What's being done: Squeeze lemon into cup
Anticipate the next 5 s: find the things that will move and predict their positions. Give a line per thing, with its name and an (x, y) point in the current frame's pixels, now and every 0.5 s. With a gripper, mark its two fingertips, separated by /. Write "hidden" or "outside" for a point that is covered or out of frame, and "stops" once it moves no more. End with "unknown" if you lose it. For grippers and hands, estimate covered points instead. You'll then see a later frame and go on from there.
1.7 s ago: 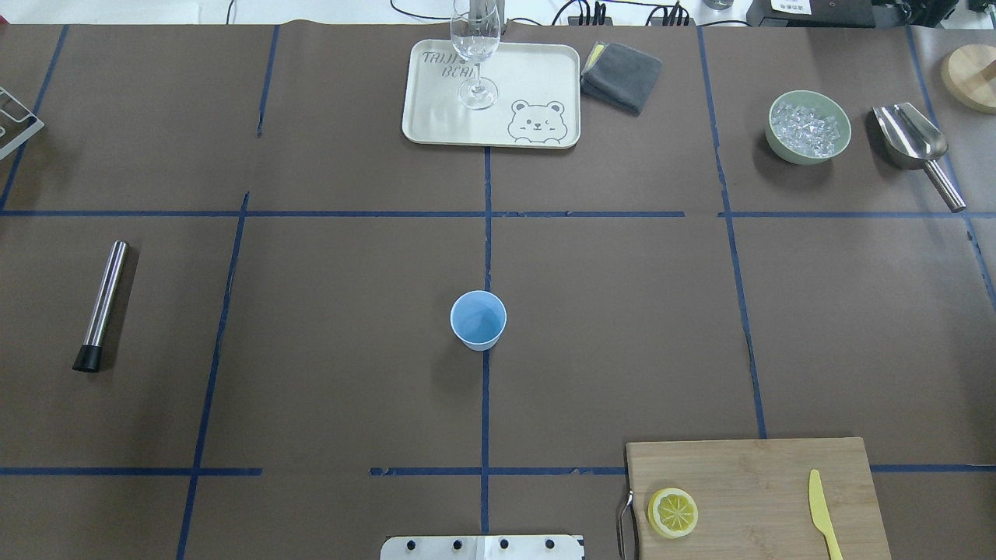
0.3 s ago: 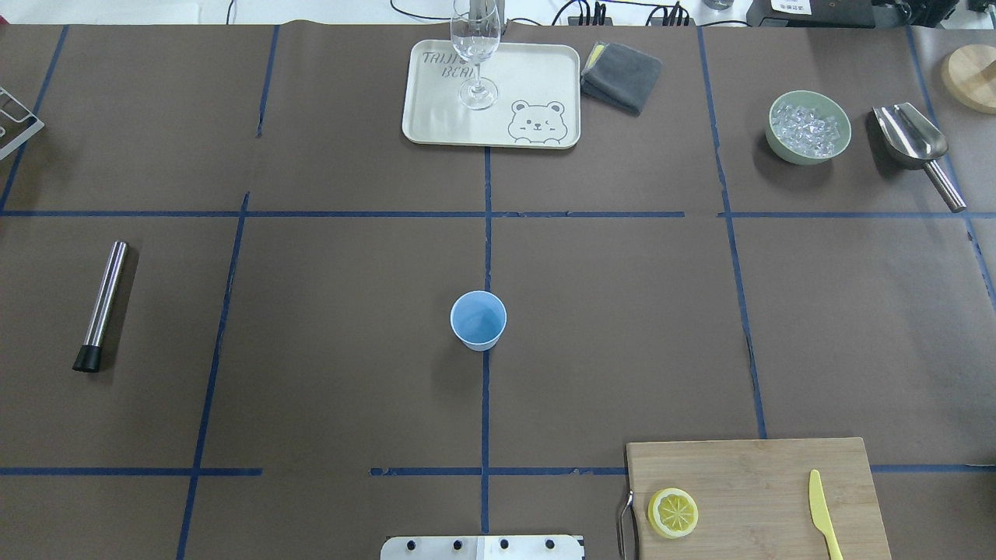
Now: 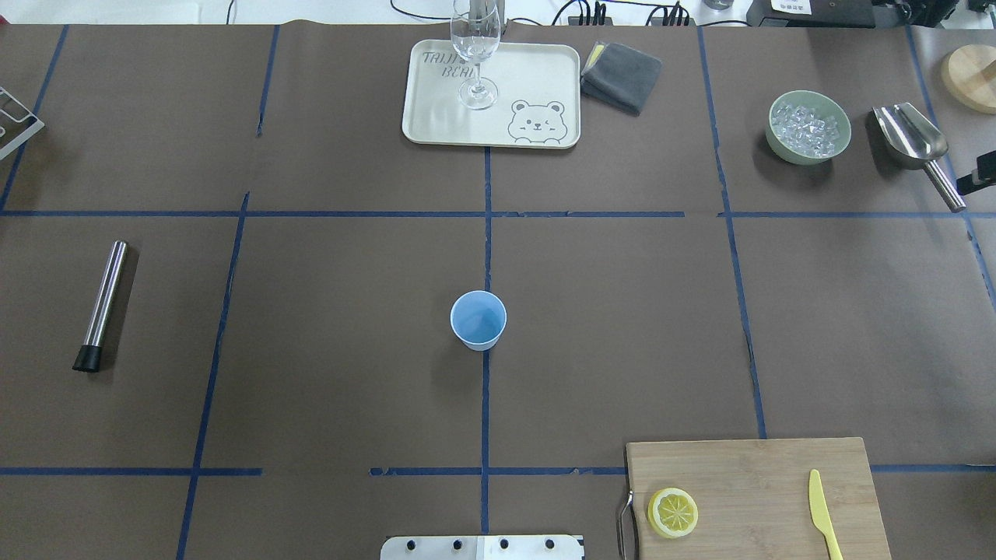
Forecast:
robot's left gripper: outside outside outside/(35, 106) (44, 117)/(101, 125) (54, 123)/(111, 130) stops
robot's right gripper: (944, 198)/outside (843, 227)/(896, 245) (769, 306)/(826, 324) (703, 403)/(762, 417) (654, 453)/(716, 462) (630, 488)/(693, 496) (632, 501)/(695, 508) (636, 505)/(698, 511) (638, 509)/(700, 515) (637, 509)/(695, 514) (642, 507)/(684, 511)

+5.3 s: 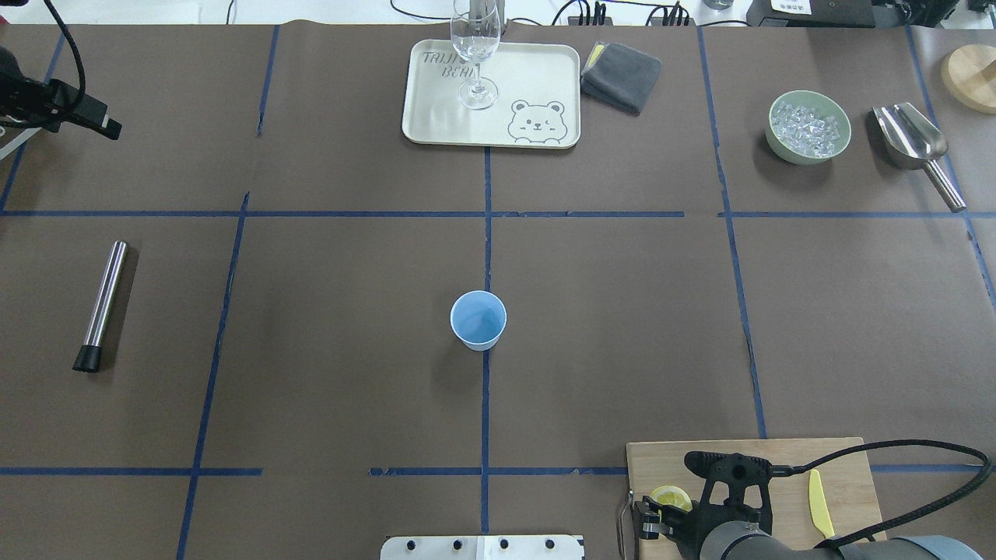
lemon slice: (669, 507) (671, 506) (678, 493) (675, 466) (627, 408) (557, 337) (498, 306) hidden hidden hidden (479, 325)
robot's left gripper: (60, 125)/(116, 133) (61, 125)/(116, 132) (61, 124)/(117, 131) (64, 122)/(119, 130) (65, 122)/(120, 129) (64, 124)/(120, 131) (66, 126)/(121, 133) (67, 127)/(122, 135) (68, 127)/(123, 135) (69, 127)/(123, 134) (92, 156)/(147, 166)
robot's right gripper: (642, 506)/(684, 510) (643, 504)/(685, 508) (649, 495)/(691, 500) (654, 460)/(697, 468) (604, 405)/(640, 415) (540, 329)/(575, 340) (479, 301)/(513, 312) (460, 306)/(494, 318) (456, 306)/(495, 319) (445, 301)/(506, 322) (471, 288)/(533, 307)

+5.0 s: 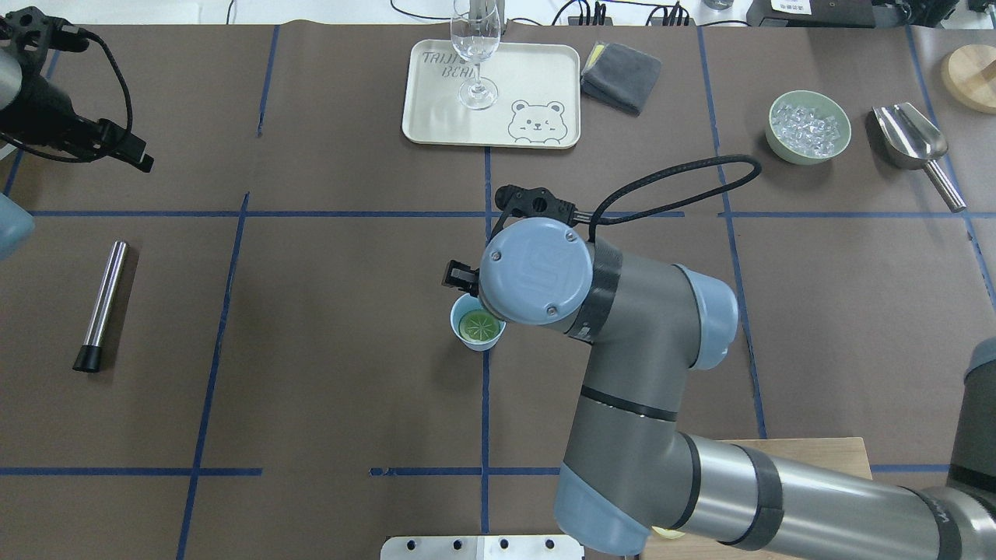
steel muddler with black tip: (103, 306) (103, 306) (103, 306) (103, 306) (103, 306) (103, 306) (103, 306) (103, 306) (103, 306) (98, 306) (98, 283)
robot's left gripper: (92, 154)/(146, 164) (74, 191)/(130, 200) (56, 213)/(113, 221) (66, 232)/(122, 241) (74, 251)/(129, 259) (72, 259)/(127, 267) (73, 261)/(128, 269) (79, 266)/(133, 275) (84, 272)/(134, 280) (104, 279)/(120, 281) (102, 269)/(119, 272)
robot's right gripper: (468, 290)/(530, 308) (555, 229)/(621, 243) (687, 148)/(755, 155) (830, 116)/(893, 115) (908, 112)/(966, 108) (914, 112)/(971, 108) (916, 111)/(974, 108) (920, 109)/(978, 107) stops

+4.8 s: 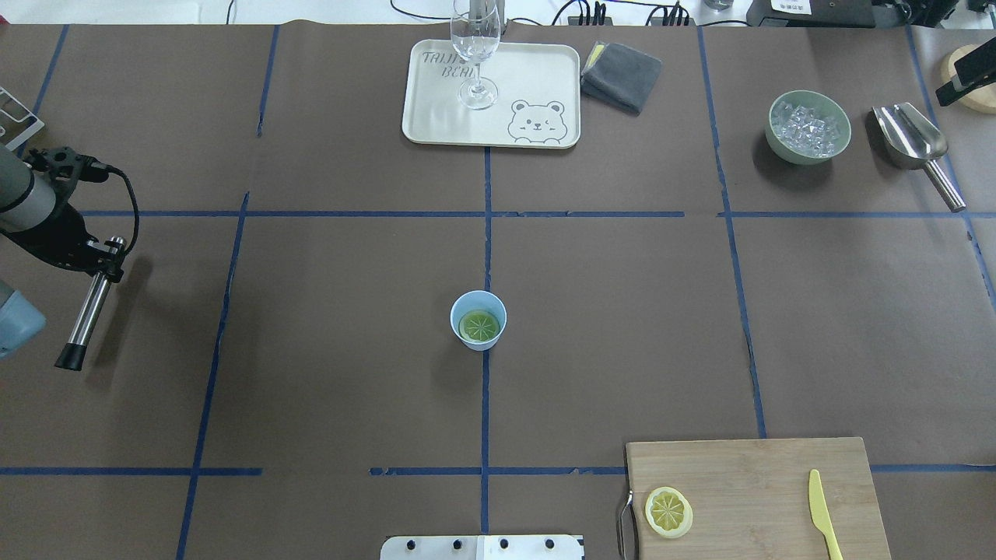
steel muddler with black tip: (92, 305) (110, 236) (128, 168) (237, 166) (345, 164) (388, 186) (382, 201) (404, 231) (430, 266) (451, 279) (472, 286)
robot's left gripper: (102, 274)/(119, 277) (108, 226)/(125, 230) (124, 135)/(145, 139) (204, 75)/(227, 79) (329, 107)/(350, 106) (367, 157)/(389, 155) (355, 169)/(379, 167) (381, 189)/(406, 191) (412, 225)/(436, 229) (434, 239)/(457, 244) (457, 250)/(479, 255)
robot's right gripper: (927, 111)/(984, 109) (927, 116)/(984, 116) (928, 121)/(984, 121) (928, 123)/(984, 124) (931, 128)/(987, 129) (936, 136)/(992, 138) (942, 142)/outside (947, 142)/outside (952, 143)/outside stops

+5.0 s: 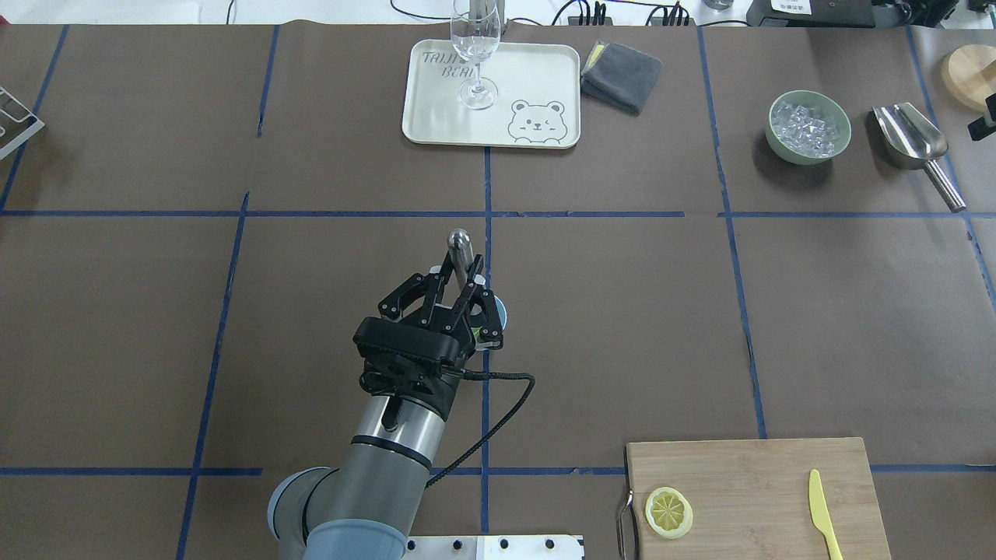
steel muddler with black tip: (472, 286) (474, 291) (477, 295) (477, 297) (477, 294) (481, 280) (469, 258) (435, 232) (372, 218) (272, 223) (172, 230)
robot's left gripper: (456, 249)/(478, 254) (461, 259)/(483, 264) (468, 268)/(489, 273) (468, 272)/(488, 278) (468, 267)/(489, 272) (473, 248)/(495, 254) (465, 213)/(488, 222) (427, 190)/(448, 202) (384, 168)/(401, 182) (285, 138)/(302, 151) (185, 191)/(203, 200)

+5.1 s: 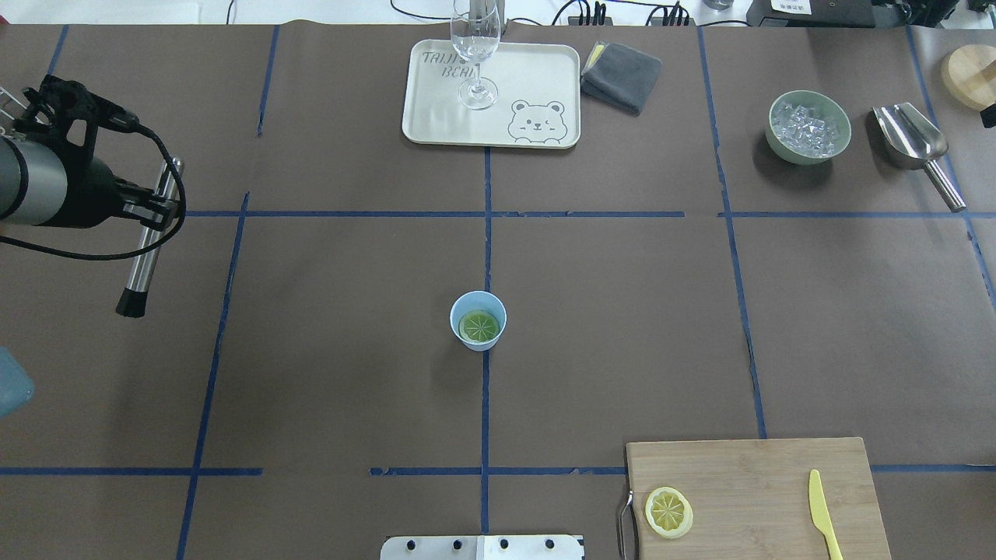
steel muddler with black tip: (151, 238) (112, 258) (80, 274) (73, 281) (74, 288) (83, 289) (85, 297) stops
robot's left gripper: (161, 198)/(180, 207) (116, 224)/(135, 231) (81, 240)/(101, 243) (74, 252)/(94, 253) (76, 258)/(95, 260) (84, 260)/(103, 262) (88, 270)/(106, 272) (71, 269)/(115, 273) (70, 251)/(132, 258) (58, 199)/(120, 205) outside/(26, 150)
robot's right gripper: (969, 132)/outside (971, 132)/outside (972, 134)/outside (970, 130)/outside (970, 128)/outside (971, 130)/outside (971, 131)/outside (972, 131)/outside (972, 131)/outside (974, 136)/outside (981, 149)/outside

